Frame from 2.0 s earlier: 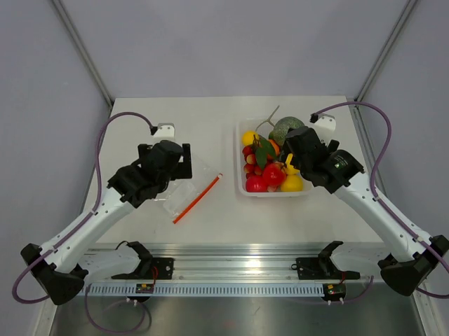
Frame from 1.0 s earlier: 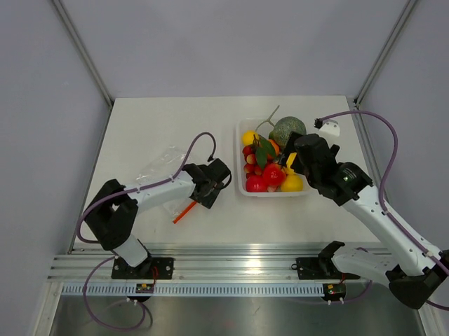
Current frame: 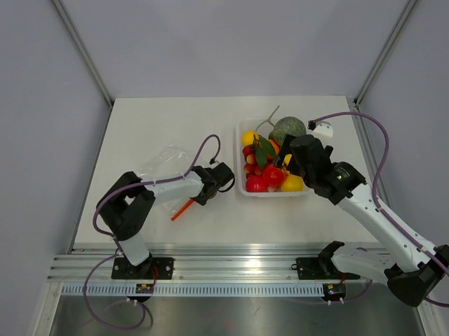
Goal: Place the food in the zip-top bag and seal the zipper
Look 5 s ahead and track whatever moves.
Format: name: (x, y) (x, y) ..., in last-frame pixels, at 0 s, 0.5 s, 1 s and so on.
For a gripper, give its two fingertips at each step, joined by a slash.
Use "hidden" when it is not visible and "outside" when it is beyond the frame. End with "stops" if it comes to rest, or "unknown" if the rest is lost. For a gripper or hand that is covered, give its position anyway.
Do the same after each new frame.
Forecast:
clear zip-top bag with orange zipper: (173, 181) (164, 176) (179, 173) (191, 171) (193, 173) (192, 178) (194, 176) (200, 168) (197, 163) (194, 168) (192, 170)
robot's left gripper: (187, 193)/(194, 197) (185, 186)/(185, 186) (196, 167)/(196, 167) (200, 170)/(200, 170) (196, 168)/(196, 168) (192, 170)/(209, 170) (201, 177)/(207, 177) (195, 163)/(195, 163) (186, 159)/(186, 159) (198, 159)/(198, 159) (199, 160)/(199, 160)
robot's right gripper: (279, 156)/(305, 163) (271, 167)/(295, 171) (235, 173)/(258, 172) (212, 177)/(231, 179) (211, 176)/(211, 176) (210, 174)/(210, 174) (212, 173)/(212, 173) (223, 170)/(223, 170) (225, 158)/(225, 158) (221, 162)/(240, 160) (262, 155)/(286, 158)

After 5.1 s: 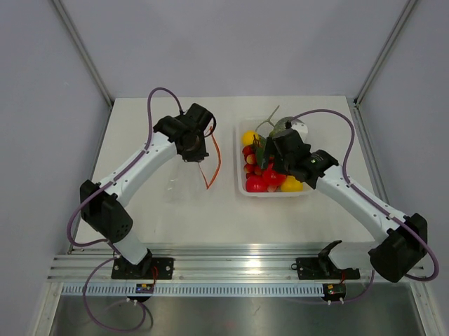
clear zip-top bag with orange zipper: (192, 170) (192, 171) (197, 172) (203, 173) (206, 172) (209, 172) (213, 173) stops
red pomegranate: (274, 174) (274, 174) (272, 168) (265, 160) (234, 159) (222, 167) (208, 179) (202, 185) stops
robot's left gripper: (200, 160)/(200, 160) (200, 161)/(200, 161) (201, 163)/(201, 163) (213, 164)/(213, 164) (215, 164)/(215, 164) (218, 166)/(218, 166) (217, 162)/(217, 162) stops
robot's right gripper: (265, 162)/(289, 166) (263, 172)/(286, 177) (264, 171)/(282, 176) (257, 156)/(276, 161) (223, 158)/(240, 160) (221, 164)/(241, 166) (229, 157)/(252, 159) (286, 157)/(311, 165) (285, 159)/(308, 166) (287, 160)/(303, 165) (296, 159)/(296, 159)

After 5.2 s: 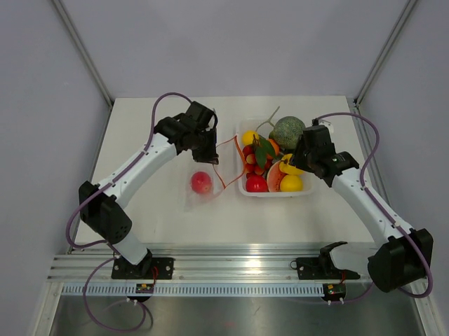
clear zip-top bag with orange zipper: (213, 173) (213, 175) (213, 177) (211, 178) stops
yellow bell pepper: (292, 165) (292, 165) hidden hidden hidden hidden hidden (260, 155) (243, 160) (225, 174) (217, 181)
robot's left gripper: (218, 162)/(218, 162) (217, 166)/(217, 166) (218, 168)/(218, 168) (217, 171)/(217, 171) (217, 173)/(217, 173) (218, 176)/(218, 176) (218, 176)/(218, 176) (219, 170)/(219, 170) stops
robot's right gripper: (291, 160)/(301, 163) (286, 166)/(307, 170) (281, 167)/(296, 165) (280, 166)/(289, 160) (278, 163)/(282, 159) (282, 160)/(285, 158) (285, 159)/(285, 159) (283, 149)/(283, 149) (250, 150)/(250, 150) (232, 159)/(234, 158) (242, 153)/(263, 149)

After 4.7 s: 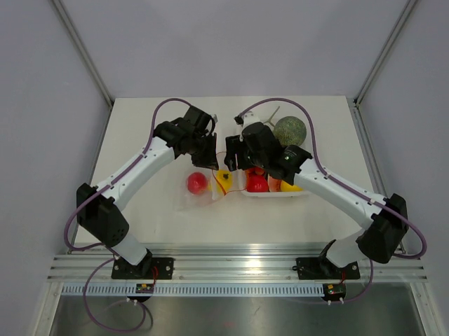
clear zip-top bag with orange zipper: (211, 180) (210, 181) (212, 179) (212, 180) (212, 180) (212, 180) (215, 178) (221, 176) (223, 170) (221, 169) (224, 171)
red pomegranate: (197, 183) (193, 183) (195, 183) (194, 183) (194, 183) (195, 183) (198, 183) (203, 184) (206, 177) (202, 175) (210, 181)
yellow lemon: (291, 183) (291, 183) (291, 183) (291, 183) (290, 182) (288, 172) (270, 165) (239, 162) (233, 158) (228, 155) (227, 162)
robot's left gripper: (218, 168)/(218, 168) (218, 167)/(218, 167) (220, 164)/(220, 164) (219, 166)/(219, 166) (219, 166)/(219, 166) (220, 166)/(220, 166) (221, 166)/(221, 166) (223, 161)/(223, 161) (221, 149)/(221, 149) (224, 148)/(224, 148) (224, 154)/(224, 154)
robot's right gripper: (226, 161)/(241, 157) (262, 151)/(284, 150) (283, 169)/(304, 174) (280, 175)/(302, 179) (285, 178)/(299, 181) (288, 164)/(303, 168) (257, 153)/(272, 154) (223, 159)/(245, 159) (252, 139)/(262, 140) (240, 156)/(241, 156) (238, 156)/(245, 156)

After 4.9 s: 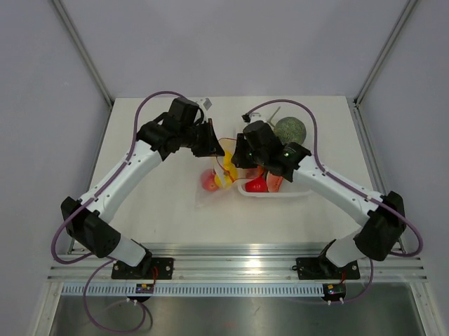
red pomegranate: (210, 180) (207, 186) (206, 187) (206, 187) (206, 187) (206, 187) (204, 186) (204, 184) stops
yellow bell pepper: (226, 176) (226, 184) (226, 185) (227, 186) (227, 187) (227, 187) (226, 186) (225, 184) stops
yellow lemon: (227, 161) (224, 170) (224, 172) (224, 172) (225, 173) (225, 173) hidden (223, 173) (222, 173) hidden hidden
watermelon slice: (277, 177) (278, 176) (277, 176) (277, 175) (277, 163) (238, 156) (229, 169) (225, 169) stops
robot's left gripper: (224, 153)/(224, 153) (220, 160)/(220, 160) (219, 161)/(219, 161) (218, 162)/(218, 162) (221, 164)/(221, 164) (220, 165)/(220, 165) (220, 162)/(220, 162) (221, 156)/(221, 156) (217, 155)/(217, 155) stops
robot's right gripper: (233, 160)/(237, 160) (276, 159)/(300, 165) (266, 171)/(287, 175) (270, 167)/(286, 171) (272, 154)/(288, 158) (226, 149)/(242, 148) (221, 163)/(238, 162) (232, 164)/(255, 161) (253, 173)/(274, 175) (247, 183)/(266, 185) (251, 183)/(269, 184)

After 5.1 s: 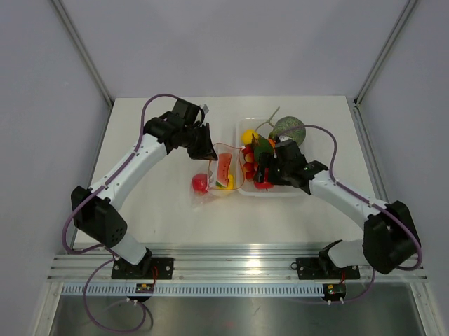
clear zip-top bag with orange zipper: (217, 174) (217, 172) (217, 172) (217, 171) (217, 169) (214, 163) (214, 165) stops
yellow bell pepper: (222, 184) (223, 183) (223, 183) (222, 182) (222, 180) (222, 167) stops
watermelon slice: (223, 170) (224, 168) (223, 168) (221, 166) (220, 164) (213, 158) stops
red apple: (264, 179) (263, 159) (231, 166) (228, 175) (226, 174) (207, 173) (209, 175) (211, 177) stops
robot's left gripper: (217, 158)/(217, 158) (219, 154)/(219, 154) (217, 155)/(217, 155) (218, 152)/(218, 152) (217, 152)/(217, 152) (191, 146)/(191, 146) (189, 147)/(189, 147) (199, 153)/(199, 153) stops
robot's right gripper: (256, 178)/(274, 179) (256, 153)/(275, 153) (223, 167)/(245, 165) (239, 157)/(255, 157) (243, 173)/(243, 173) (230, 156)/(230, 156) (231, 159)/(231, 159) (229, 166)/(244, 164) (265, 151)/(285, 153) (269, 144)/(287, 151) (261, 133)/(273, 136)

